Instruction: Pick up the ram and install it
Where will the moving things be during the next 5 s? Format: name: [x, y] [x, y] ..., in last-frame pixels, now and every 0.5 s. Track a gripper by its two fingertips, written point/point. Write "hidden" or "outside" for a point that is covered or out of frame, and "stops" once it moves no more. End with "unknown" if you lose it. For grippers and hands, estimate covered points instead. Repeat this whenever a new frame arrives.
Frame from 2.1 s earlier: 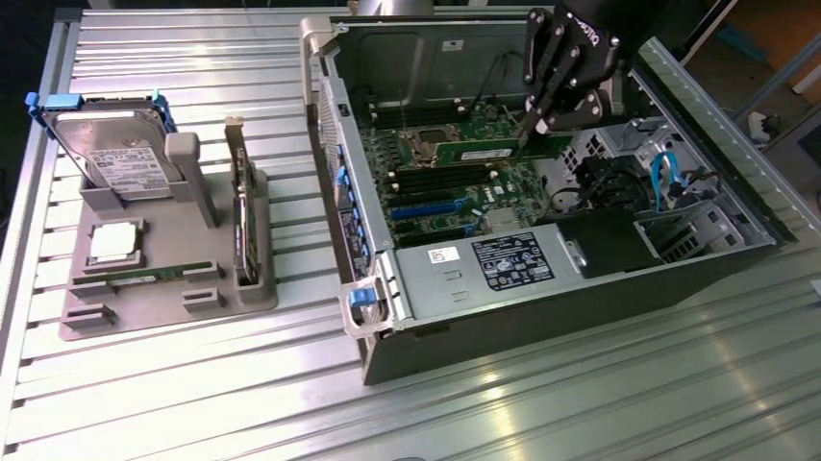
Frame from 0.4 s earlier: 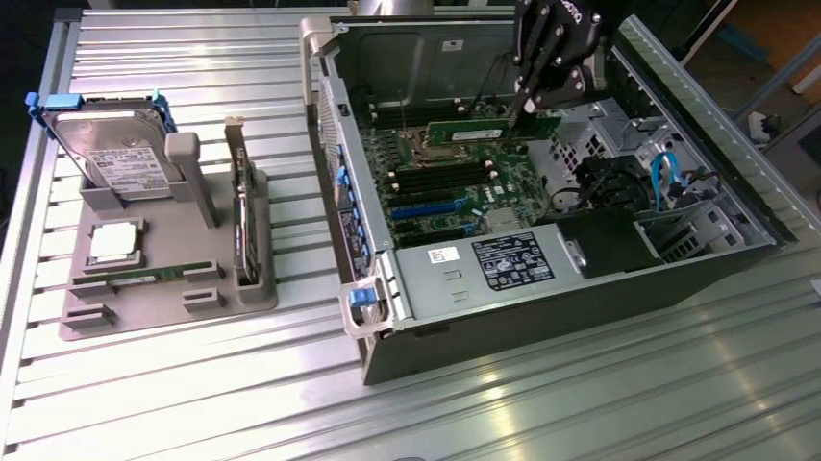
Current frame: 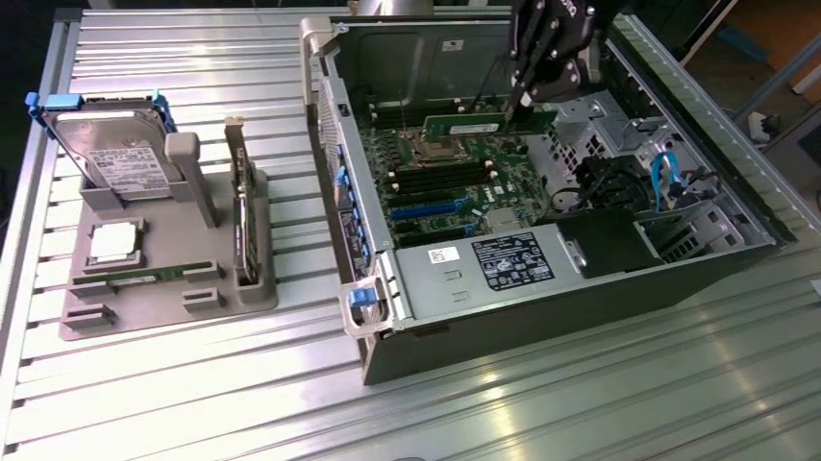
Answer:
green RAM stick: [489, 124] [486, 118] [483, 113] [480, 110] stops
black robot gripper: [507, 120]/[505, 114] [503, 114]/[502, 108] [500, 110]/[499, 103] [498, 106]/[496, 100] stops

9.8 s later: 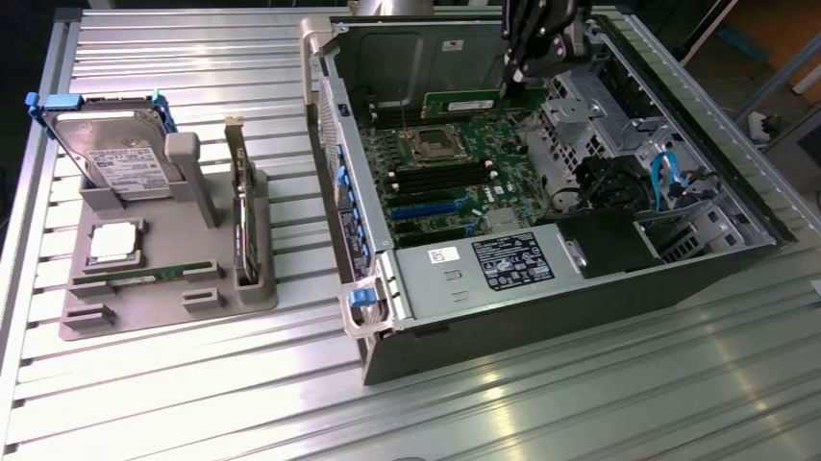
green RAM stick: [485, 102] [481, 97] [480, 94] [480, 93] [479, 92] [477, 91] [476, 90] [475, 88] [473, 90] [470, 96] [468, 104]
black robot gripper: [502, 97]/[500, 91] [498, 92]/[497, 85] [496, 89]/[495, 83] [495, 88]/[494, 82] [494, 87]/[493, 81] [493, 86]/[491, 79] [491, 85]/[490, 78] [490, 83]/[489, 77] [487, 85]/[486, 79] [485, 91]/[483, 85] [482, 100]/[480, 93]

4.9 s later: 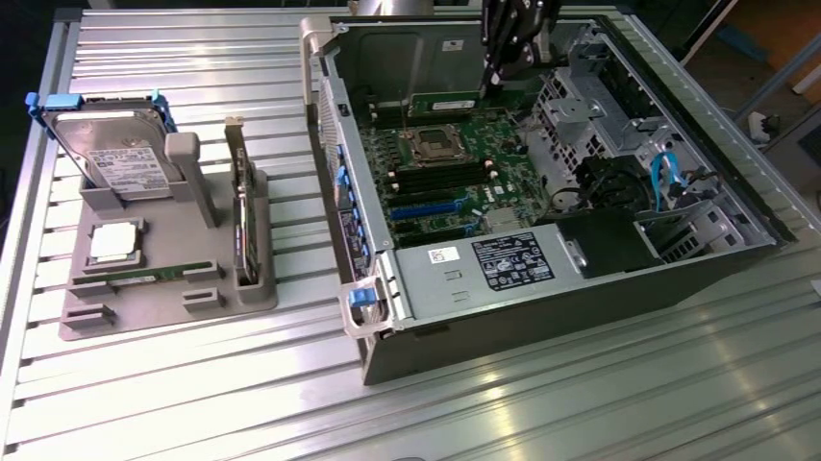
green RAM stick: [468, 102] [466, 109] [464, 115] [463, 120] [462, 124] [463, 130] [463, 134] [462, 138] [458, 152] [455, 163] [453, 168]
black robot gripper: [482, 99]/[481, 92] [479, 105]/[478, 99] [477, 112]/[475, 106] [475, 118]/[474, 111] [475, 121]/[473, 115] [475, 127]/[473, 121] [474, 131]/[473, 125] [473, 136]/[471, 129] [468, 149]/[467, 144] [465, 161]/[463, 156] [462, 166]/[461, 160]

